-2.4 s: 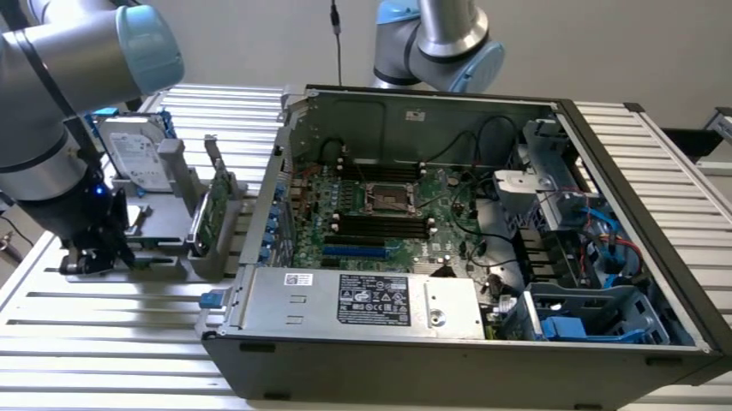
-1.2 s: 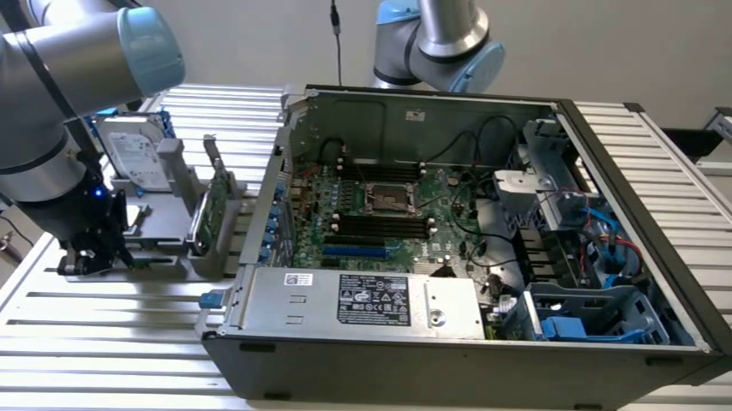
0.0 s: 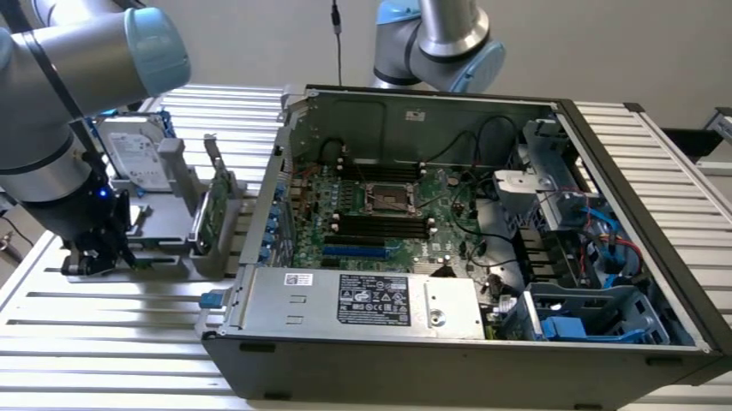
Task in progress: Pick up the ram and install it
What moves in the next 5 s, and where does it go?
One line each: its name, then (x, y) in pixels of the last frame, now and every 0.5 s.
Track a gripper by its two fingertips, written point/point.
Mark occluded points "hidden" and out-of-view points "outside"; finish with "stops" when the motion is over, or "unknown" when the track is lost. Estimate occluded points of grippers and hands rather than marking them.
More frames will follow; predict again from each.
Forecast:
green RAM stick: (124, 264) (122, 262) (121, 261) (120, 259) (118, 256) (115, 250) (112, 244) (109, 238) (108, 231) (117, 218) (130, 205)
gripper: (126, 266)/(125, 268) (126, 265)/(125, 268) (125, 264)/(124, 267) (124, 262)/(123, 265) (122, 260)/(121, 263) (121, 258)/(120, 261) (118, 253)/(117, 256) (111, 243)/(110, 245) (110, 231)/(109, 234) (120, 219)/(119, 221) (132, 206)/(131, 208)

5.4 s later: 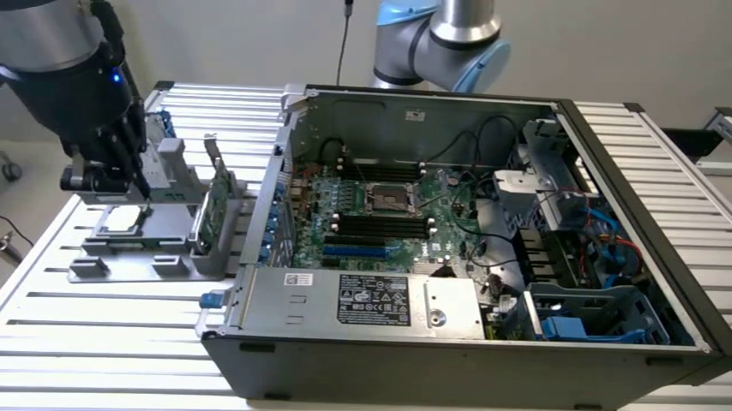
green RAM stick: (142, 195) (159, 187) (176, 179) (193, 172) (210, 164) (231, 161) (253, 161) (274, 161) (295, 163) (317, 164) (338, 168)
gripper: (142, 194)/(141, 197) (155, 178)/(154, 181) (171, 165)/(170, 168) (192, 160)/(191, 163) (214, 159)/(214, 161) (236, 158)/(236, 160) (257, 158)/(257, 161) (278, 159)/(278, 161) (299, 159)/(299, 162) (320, 161)/(320, 164) (341, 164)/(341, 167)

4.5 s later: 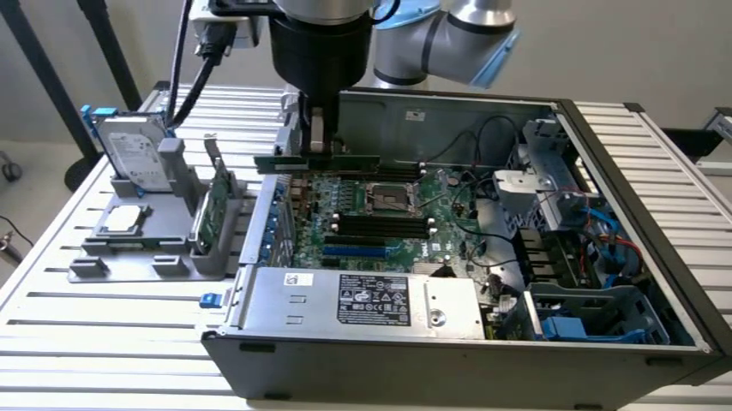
green RAM stick: (317, 164) (338, 168) (358, 170) (368, 164) (375, 156) (380, 148) (382, 151) (384, 154) (387, 156) (389, 159) (390, 162)
gripper: (320, 161)/(320, 164) (341, 164)/(341, 167) (361, 167)/(361, 169) (372, 161)/(372, 164) (377, 154)/(378, 156) (382, 147)/(383, 149) (388, 148)/(388, 150) (391, 152)/(391, 154) (392, 156)/(392, 158) (392, 159)/(392, 161) (393, 163)/(393, 165)

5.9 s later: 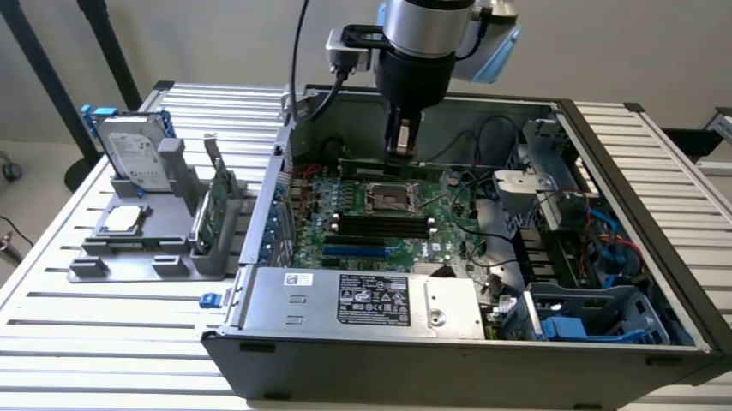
green RAM stick: (391, 170) (390, 175) (389, 180) (388, 186) (387, 191) (386, 196) (385, 199) (385, 200) (385, 201) stops
gripper: (393, 171)/(393, 173) (392, 176)/(392, 178) (391, 181)/(391, 184) (389, 187)/(389, 189) (388, 192)/(388, 194) (387, 197)/(387, 199) (387, 202)/(387, 204) stops

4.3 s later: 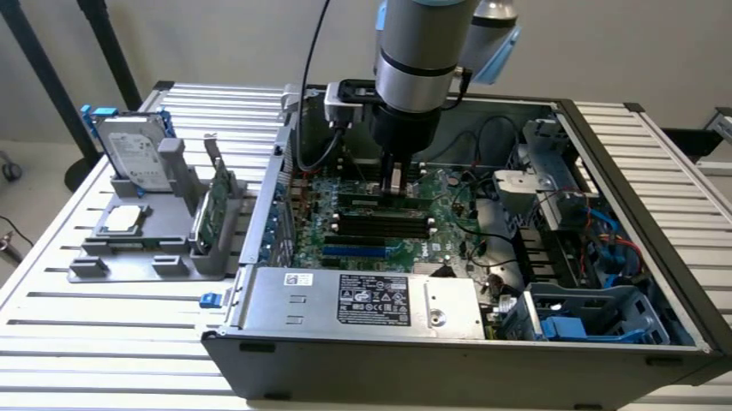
green RAM stick: (384, 202) (384, 206) (383, 209) (383, 212) (383, 213) (383, 214) stops
gripper: (386, 204)/(386, 206) (386, 204)/(386, 206) (386, 210)/(386, 212) (386, 213)/(386, 215) (385, 217)/(385, 219) stops

